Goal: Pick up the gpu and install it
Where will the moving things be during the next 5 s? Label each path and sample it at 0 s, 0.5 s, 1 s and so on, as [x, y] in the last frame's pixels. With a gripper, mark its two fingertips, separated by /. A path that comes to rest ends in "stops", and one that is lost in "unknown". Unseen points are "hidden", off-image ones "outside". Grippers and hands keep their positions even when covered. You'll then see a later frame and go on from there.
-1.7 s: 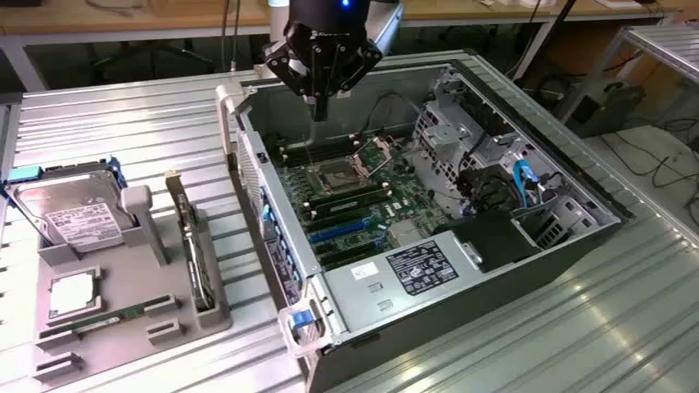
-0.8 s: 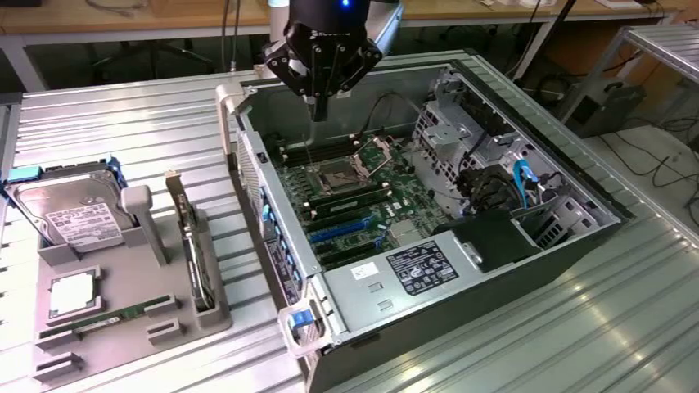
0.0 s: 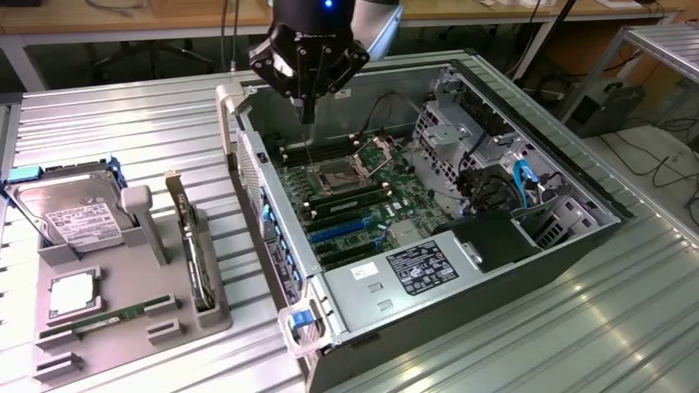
gripper: [304, 121]/[304, 121] [284, 126]/[283, 126] [263, 133]/[263, 133] [247, 140]/[246, 140] [231, 148]/[230, 149] [218, 158]/[218, 158] [209, 168]/[208, 168] [201, 181]/[201, 181] [194, 193]/[193, 193] [184, 203]/[183, 203] [182, 206]/[182, 206]

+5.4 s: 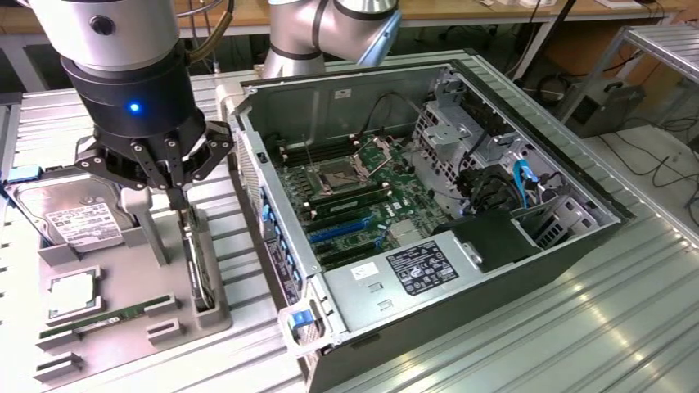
gripper: [182, 206]/[182, 206] [182, 206]/[182, 206] [187, 205]/[178, 207] [198, 207]/[166, 214] [197, 217]/[165, 223] [195, 223]/[164, 229] [195, 231]/[164, 237] [196, 234]/[166, 240] [197, 238]/[168, 245] [200, 243]/[171, 249] [202, 246]/[174, 253]

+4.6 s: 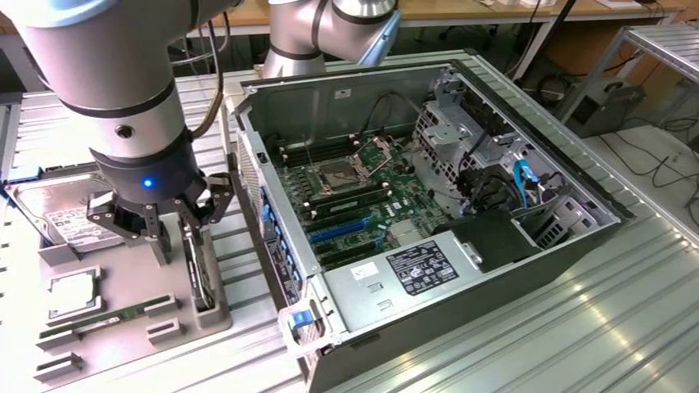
gripper: [201, 243]/[172, 250] [203, 247]/[174, 254] [205, 250]/[177, 257] [206, 252]/[178, 259] [206, 253]/[178, 259] [207, 253]/[179, 259] [206, 253]/[179, 259] [206, 253]/[179, 260] [200, 255]/[186, 258] stops

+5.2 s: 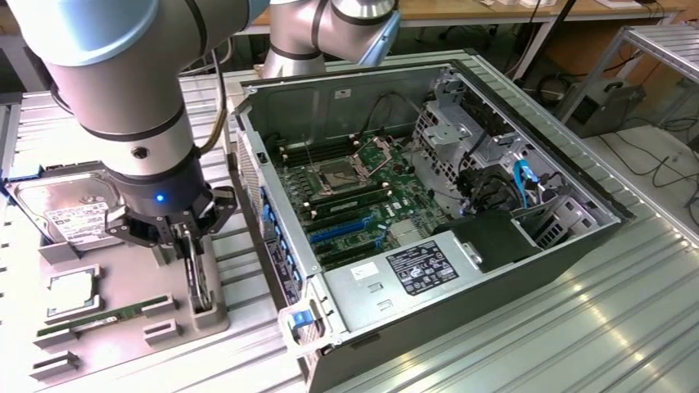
graphics card: [189, 245] [188, 242] [187, 239] [185, 232] [182, 219] [181, 205] [182, 189] [187, 169] [198, 147] [217, 123] [240, 110]
gripper: [200, 251]/[186, 255] [200, 248]/[186, 252] [199, 243]/[185, 247] [196, 233]/[181, 237] [193, 222]/[177, 225] [190, 203]/[173, 207] [192, 186]/[175, 189] [198, 165]/[179, 168] [207, 142]/[188, 145] [227, 109]/[207, 112] [244, 88]/[225, 90]

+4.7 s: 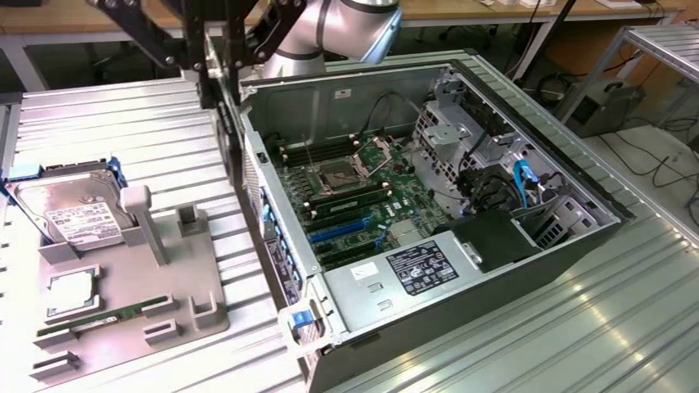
graphics card: [225, 114] [249, 108] [274, 102] [298, 96] [322, 95] [347, 100] [358, 107] [366, 113] [370, 117] [372, 122] [381, 125]
gripper: [233, 100]/[214, 103] [252, 81]/[232, 83] [276, 73]/[257, 74] [303, 71]/[285, 72] [329, 74]/[313, 76] [351, 81]/[335, 82] [365, 87]/[350, 89] [371, 95]/[357, 97] [375, 101]/[361, 103] [379, 108]/[366, 110] [387, 113]/[374, 115]

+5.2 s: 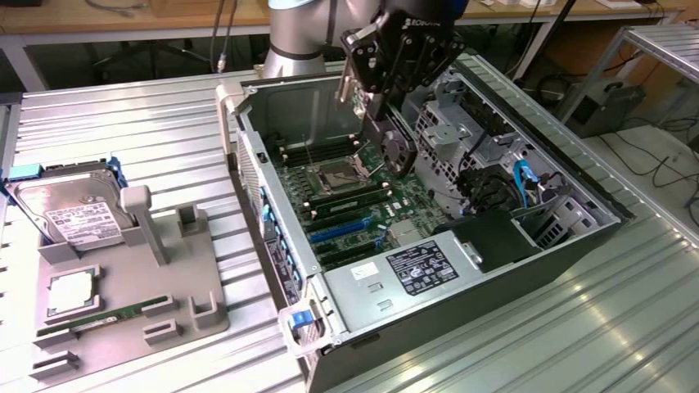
graphics card: [384, 127] [395, 130] [401, 133] stops
gripper: [391, 114]/[378, 116] [403, 117]/[391, 119] [410, 122]/[399, 124] [410, 122]/[399, 124] [410, 122]/[399, 124] [410, 122]/[399, 125] [410, 123]/[400, 126] [411, 123]/[401, 127] [410, 124]/[401, 129] [408, 126]/[400, 132] [406, 129]/[400, 135]

